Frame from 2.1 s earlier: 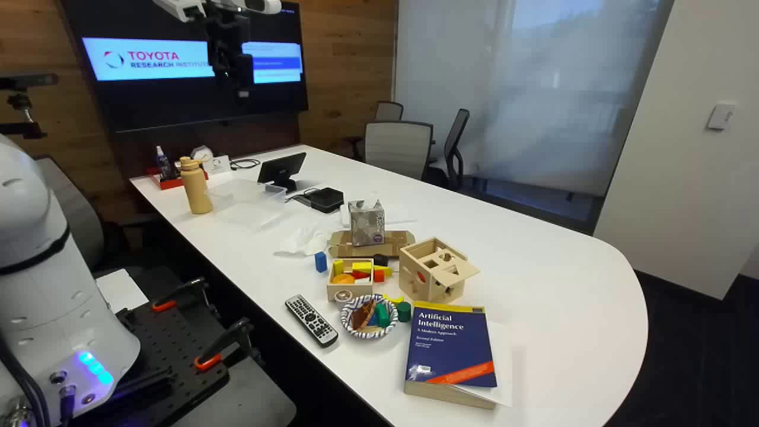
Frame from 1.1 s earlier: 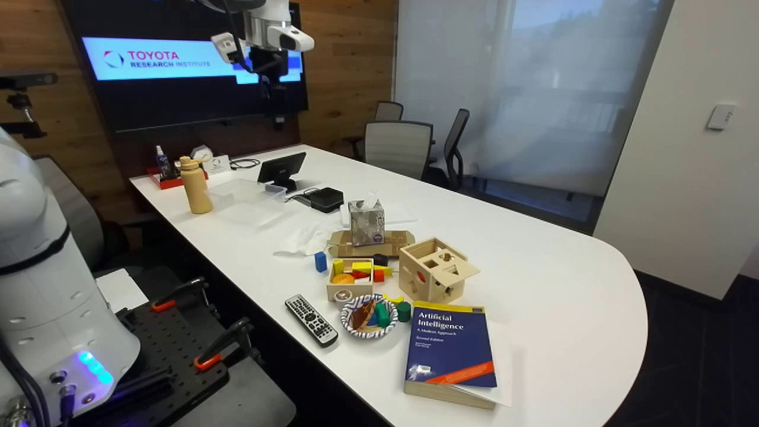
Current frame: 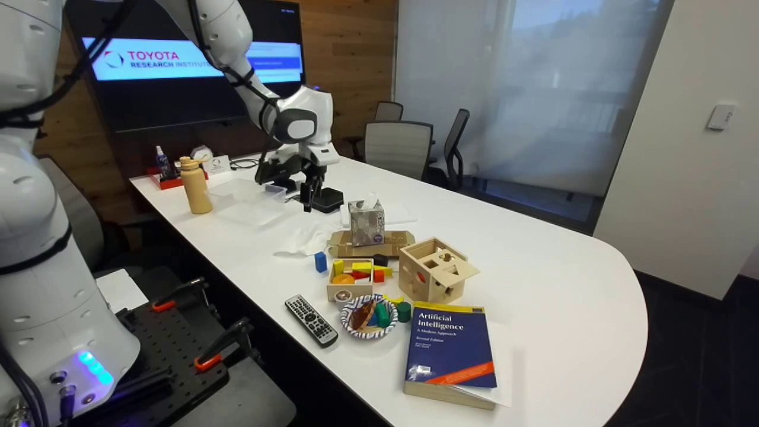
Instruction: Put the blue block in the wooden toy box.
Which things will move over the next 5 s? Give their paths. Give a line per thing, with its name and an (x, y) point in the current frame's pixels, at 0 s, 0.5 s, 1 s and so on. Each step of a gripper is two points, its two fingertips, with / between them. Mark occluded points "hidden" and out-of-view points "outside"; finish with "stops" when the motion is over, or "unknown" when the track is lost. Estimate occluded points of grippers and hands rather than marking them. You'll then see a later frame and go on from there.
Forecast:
blue block: (320, 262) (320, 262) (320, 262) (320, 262) (320, 262) (320, 262) (323, 257) (337, 229) (361, 206) (405, 203) (426, 215)
gripper: (309, 211)/(317, 197) (302, 236)/(315, 223) (312, 256)/(327, 241) (319, 262)/(334, 247) (318, 268)/(332, 254) (318, 268)/(331, 256) (322, 266)/(327, 261) (327, 236)/(332, 231) (358, 207)/(364, 202) (408, 207)/(413, 201) (426, 221)/(431, 214)

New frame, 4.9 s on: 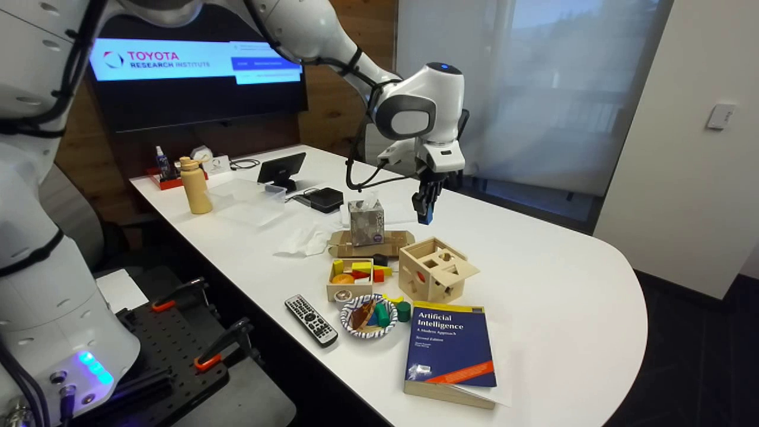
blue block: (426, 215) (428, 215) (430, 223) (432, 236) (433, 245) (434, 253) stops
gripper: (424, 220)/(429, 213) (426, 220)/(431, 213) (425, 225)/(430, 218) (427, 239)/(432, 232) (432, 249)/(437, 243) (433, 256)/(439, 250) (434, 259)/(440, 254) stops

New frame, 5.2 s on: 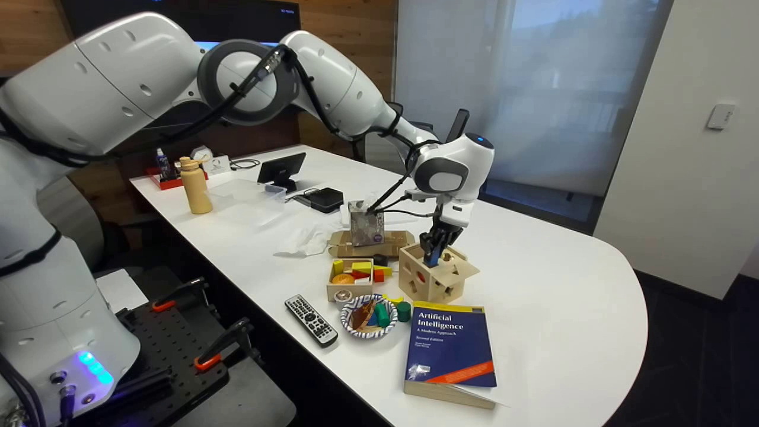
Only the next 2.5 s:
gripper: (429, 260)/(437, 256) (432, 263)/(440, 260) (430, 265)/(439, 262) (428, 266)/(438, 262) (425, 263)/(446, 256) (428, 255)/(450, 246)

